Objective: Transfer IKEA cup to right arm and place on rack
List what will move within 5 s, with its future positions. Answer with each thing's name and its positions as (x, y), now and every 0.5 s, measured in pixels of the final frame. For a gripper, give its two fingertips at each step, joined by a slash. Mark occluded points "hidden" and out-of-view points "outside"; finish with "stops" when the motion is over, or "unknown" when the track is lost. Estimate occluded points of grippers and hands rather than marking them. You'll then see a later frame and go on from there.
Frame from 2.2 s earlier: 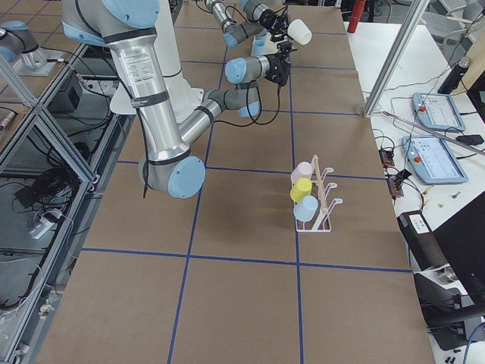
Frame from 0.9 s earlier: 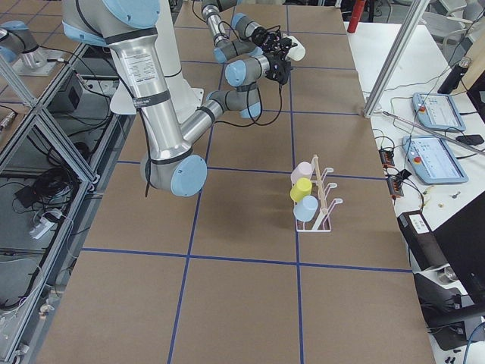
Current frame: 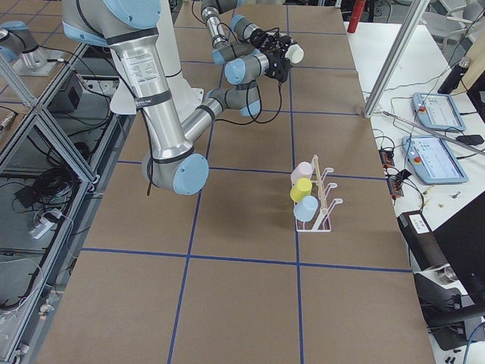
white cup: (293, 52) (291, 52) (289, 53) (290, 53) (291, 54) (292, 54) (308, 67) (326, 89) (348, 122) (356, 163) (357, 187)
robot's left gripper: (284, 57)/(284, 56) (282, 57)/(282, 56) (279, 58)/(279, 58) (278, 58)/(279, 58) (275, 61)/(280, 54) (270, 65)/(283, 47) (271, 59)/(283, 40) (274, 55)/(284, 35) (278, 49)/(287, 30) (276, 45)/(281, 28) (274, 42)/(278, 28)
robot's right gripper: (296, 43)/(292, 64) (296, 42)/(292, 64) (296, 42)/(292, 63) (297, 44)/(293, 62) (297, 46)/(294, 62) (300, 45)/(297, 61) (314, 51)/(311, 68) (335, 80)/(332, 98) (358, 118)/(355, 136) (370, 162)/(369, 178) (370, 185)/(369, 200)

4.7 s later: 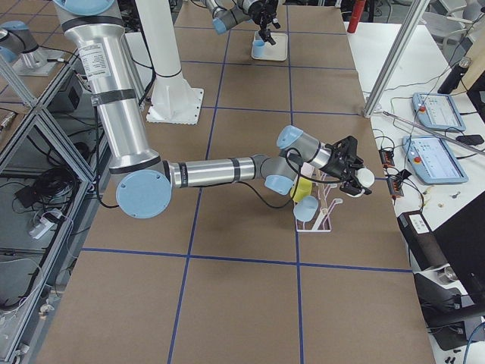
white cup: (359, 182) (355, 192) (350, 197) (345, 200) (341, 203) (337, 206) stops
robot's left gripper: (274, 43)/(279, 28) (274, 42)/(278, 28) (274, 42)/(278, 28) (274, 42)/(278, 28) (274, 42)/(278, 28) (274, 41)/(278, 27) (280, 34)/(283, 24) (282, 25)/(281, 24) (273, 19)/(270, 23) (267, 19)/(263, 25) (267, 23)/(262, 30)
robot's right gripper: (371, 177)/(370, 193) (367, 188)/(366, 203) (361, 193)/(360, 207) (356, 195)/(355, 209) (352, 194)/(352, 212) (353, 184)/(355, 203) (355, 161)/(358, 183) (340, 120)/(340, 144) (318, 92)/(315, 116) (312, 86)/(309, 109) (307, 84)/(305, 107)

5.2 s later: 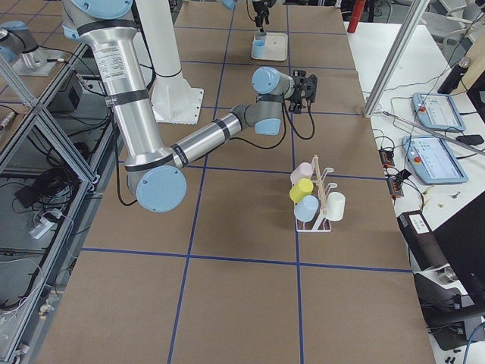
grey cup: (261, 39) (261, 39) (261, 39) (261, 39) (261, 37) (276, 24) (292, 10) (308, 12) (320, 16) (318, 23) (314, 25)
robot's left gripper: (267, 25)/(262, 32) (267, 27)/(262, 33) (266, 30)/(262, 34) (267, 32)/(264, 36) (265, 33)/(264, 34) (275, 16)/(275, 17) (294, 2)/(294, 2) outside (318, 12)/(318, 11) (314, 23)/(314, 23) (311, 28)/(311, 28)
robot's right gripper: (307, 83)/(304, 106) (307, 83)/(304, 105) (307, 82)/(304, 105) (307, 81)/(303, 104) (306, 81)/(303, 104) (306, 80)/(303, 103) (306, 80)/(303, 103) (308, 74)/(305, 97) (309, 69)/(306, 91) (304, 57)/(300, 79) (294, 39)/(289, 60)

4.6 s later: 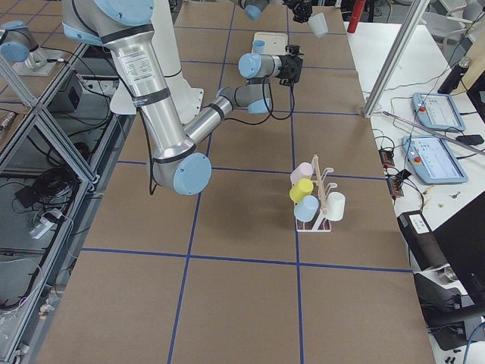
grey cup: (318, 25) (314, 25) (309, 26) (304, 28) (299, 31) (297, 33) (293, 38) (292, 39) stops
robot's left gripper: (313, 26)/(313, 25) (310, 29)/(311, 28) (303, 33)/(304, 32) (295, 36)/(295, 36) (292, 38)/(293, 37) (289, 40)/(290, 39) (285, 45)/(286, 44) (283, 45)/(284, 45) stops
robot's right gripper: (302, 55)/(298, 77) (292, 36)/(288, 57) (288, 28)/(285, 49) (291, 28)/(287, 49) (293, 26)/(289, 48) (294, 28)/(289, 49) stops

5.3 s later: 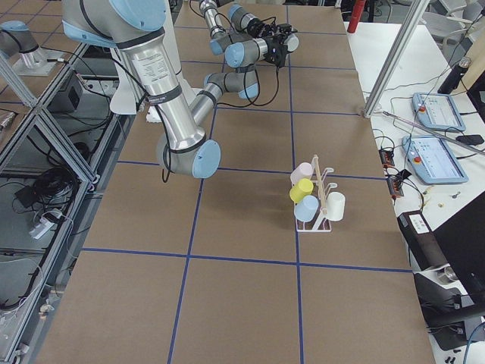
grey cup: (289, 41) (296, 42) (303, 44) (310, 46) (331, 75) (343, 108) (347, 137) (346, 163) (343, 170) (340, 175) (337, 177)
robot's left gripper: (280, 46)/(281, 45) (278, 49)/(282, 43) (273, 53)/(285, 35) (272, 49)/(283, 30) (273, 52)/(282, 33) (272, 53)/(281, 35) stops
robot's right gripper: (296, 31)/(292, 50) (297, 33)/(293, 48) (299, 33)/(296, 48) (319, 38)/(315, 54) (340, 67)/(337, 84) (354, 102)/(350, 118) (355, 139)/(354, 154) (354, 157)/(354, 171) (355, 167)/(354, 181) (349, 169)/(348, 182) (345, 171)/(344, 184)

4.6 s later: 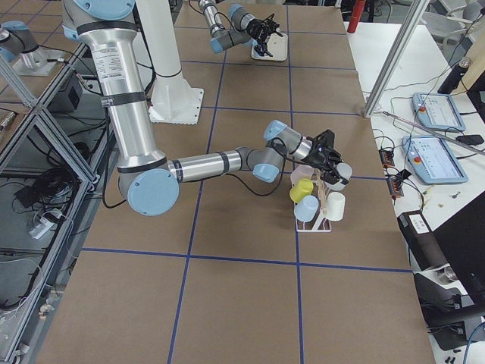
grey cup: (339, 176) (337, 178) (334, 180) (334, 184) (333, 190) stops
robot's left gripper: (272, 55)/(282, 36) (272, 55)/(281, 37) (272, 55)/(281, 37) (272, 55)/(281, 37) (272, 55)/(281, 37) (272, 55)/(281, 37) (271, 53)/(280, 35) (274, 45)/(281, 29) (273, 39)/(278, 28) (272, 34)/(274, 30) (273, 31)/(271, 34)
robot's right gripper: (348, 169)/(347, 183) (344, 171)/(344, 184) (342, 173)/(341, 186) (343, 177)/(342, 190) (344, 178)/(343, 193) (343, 178)/(343, 195) (348, 165)/(349, 183) (344, 137)/(345, 156) (327, 117)/(328, 138) (318, 90)/(315, 112) (313, 75)/(308, 98)

